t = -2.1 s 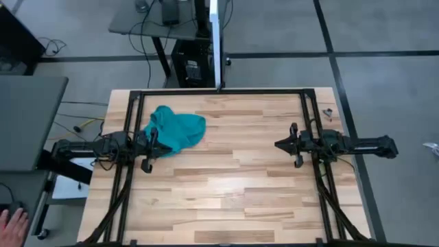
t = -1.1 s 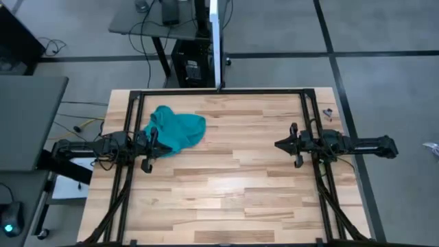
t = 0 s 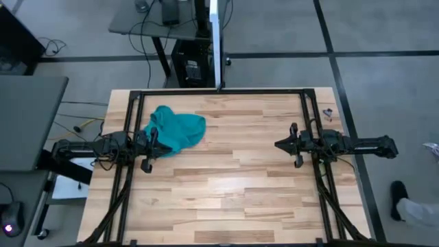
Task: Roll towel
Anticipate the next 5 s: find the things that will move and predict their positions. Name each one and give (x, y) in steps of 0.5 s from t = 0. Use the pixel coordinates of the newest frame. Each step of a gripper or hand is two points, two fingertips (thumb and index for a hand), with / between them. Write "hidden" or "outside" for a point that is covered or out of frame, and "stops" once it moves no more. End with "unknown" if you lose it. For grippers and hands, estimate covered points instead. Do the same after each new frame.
teal towel: (174, 132) (174, 132) (174, 132) (173, 132) (172, 132) (181, 139) (204, 154) (209, 157) stops
robot's left gripper: (172, 150)/(172, 151) (175, 128)/(175, 129) (187, 144)/(188, 145) (188, 147)/(188, 148) (181, 143)/(181, 143) (210, 158)/(210, 158) (235, 181)/(235, 181) (207, 157)/(207, 157) (201, 162)/(201, 162) (204, 163)/(204, 163) (202, 168)/(202, 168)
robot's right gripper: (275, 144)/(274, 143) (275, 144)/(274, 143) (275, 144)/(274, 143) (275, 144)/(274, 143) (275, 144)/(274, 143) (275, 144)/(274, 143) (275, 144)/(274, 143) (275, 144)/(275, 143) (275, 140)/(275, 140) (237, 162)/(237, 162) (222, 169)/(222, 169)

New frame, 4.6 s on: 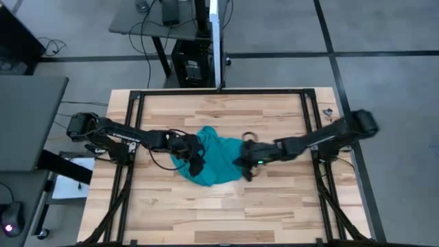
teal towel: (209, 157) (209, 156) (219, 160) (229, 163) (237, 165) (237, 165) (237, 165) (237, 165) (234, 162) (235, 164) (236, 166)
robot's left gripper: (207, 163)/(207, 163) (198, 163)/(198, 163) (174, 140)/(174, 140) (201, 143)/(201, 143) (192, 147)/(192, 147) (190, 148)/(190, 148) (191, 148)/(191, 148) (192, 147)/(192, 147) (202, 148)/(202, 148) (215, 160)/(215, 160) (205, 145)/(205, 145)
robot's right gripper: (230, 163)/(230, 163) (227, 171)/(227, 171) (254, 180)/(254, 180) (241, 173)/(241, 173) (224, 163)/(225, 157) (222, 156)/(225, 145) (226, 154)/(229, 146) (227, 146)/(227, 145) (233, 151)/(233, 151) (236, 171)/(236, 171) (251, 200)/(251, 200)

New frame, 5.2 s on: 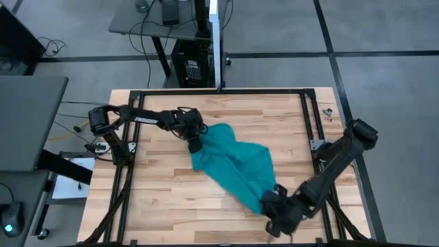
teal towel: (237, 167) (232, 175) (231, 176) (230, 177) (232, 177) (229, 180) stops
robot's left gripper: (199, 141)/(199, 141) (184, 135)/(184, 135) (186, 137)/(186, 137) (208, 162)/(208, 162) (209, 178)/(209, 178) (192, 197)/(192, 197) (183, 186)/(183, 186) (200, 188)/(200, 188) (197, 198)/(197, 198) (190, 178)/(191, 178) (186, 161)/(186, 161)
robot's right gripper: (263, 214)/(263, 214) (282, 238)/(282, 238) (271, 235)/(274, 233) (265, 187)/(271, 180) (261, 178)/(266, 172) (282, 167)/(287, 160) (254, 170)/(258, 162) (224, 166)/(228, 159) (239, 141)/(243, 134) (247, 153)/(250, 146) (255, 194)/(258, 187)

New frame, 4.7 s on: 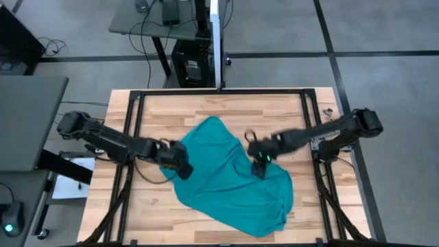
teal towel: (226, 180) (226, 180) (222, 178) (222, 178) (225, 175) (225, 172) (221, 168) (221, 167) (221, 167) (221, 163) (220, 156)
human hand on the right: outside outside outside outside outside outside outside outside outside (235, 240)/(248, 239) (243, 232)/(256, 231)
robot's left gripper: (185, 163)/(185, 163) (183, 159)/(183, 159) (164, 145)/(164, 145) (186, 151)/(186, 151) (191, 142)/(191, 142) (195, 117)/(195, 117) (195, 109)/(195, 110) (196, 151)/(196, 151) (206, 162)/(206, 162) (206, 162)/(206, 162) (202, 164)/(202, 164)
robot's right gripper: (252, 172)/(255, 165) (254, 200)/(258, 194) (258, 209)/(262, 205) (255, 200)/(258, 195) (257, 213)/(261, 210) (236, 219)/(240, 216) (230, 180)/(232, 175) (226, 112)/(230, 109) (222, 103)/(224, 101) (218, 108)/(221, 107) (227, 101)/(230, 100)

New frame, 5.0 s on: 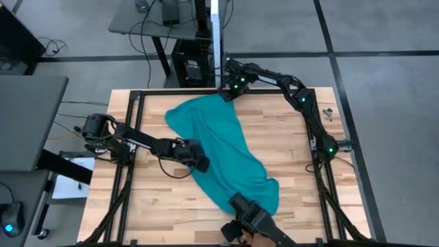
teal towel: (220, 156) (219, 157) (213, 161) (213, 161) (212, 161) (213, 162) (213, 165) (211, 169) stops
robot's left gripper: (202, 164)/(202, 164) (182, 170)/(182, 170) (182, 166)/(182, 166) (201, 180)/(201, 180) (211, 212)/(212, 216) (235, 217)/(237, 221) (216, 236)/(219, 240) (186, 236)/(188, 242) (187, 233)/(189, 239) (188, 246)/outside (182, 243)/outside
robot's right gripper: (227, 101)/(230, 100) (225, 102)/(228, 101) (230, 113)/(232, 110) (247, 170)/(247, 165) (251, 199)/(254, 194) (262, 198)/(264, 193) (268, 197)/(269, 192) (273, 215)/(273, 209) (262, 222)/(262, 216) (244, 228)/(244, 222) (245, 224)/(245, 219)

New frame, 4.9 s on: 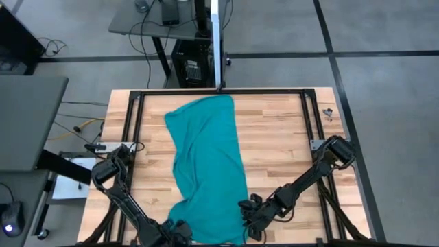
robot's left gripper: (184, 243)/outside outside outside (175, 172)/(179, 176) (178, 140)/(181, 143) (177, 129)/(180, 131) (170, 109)/(174, 111) (177, 113)/(180, 116) (179, 104)/(182, 106) (176, 95)/(180, 97) (171, 85)/(175, 86)
robot's right gripper: (243, 225)/(244, 220) (261, 229)/(261, 223) (256, 219)/(256, 213) (233, 167)/(236, 164) (229, 143)/(232, 140) (230, 139)/(234, 137) (226, 129)/(229, 128) (231, 145)/(234, 142) (226, 138)/(229, 136) (226, 146)/(230, 144) (230, 162)/(233, 158)

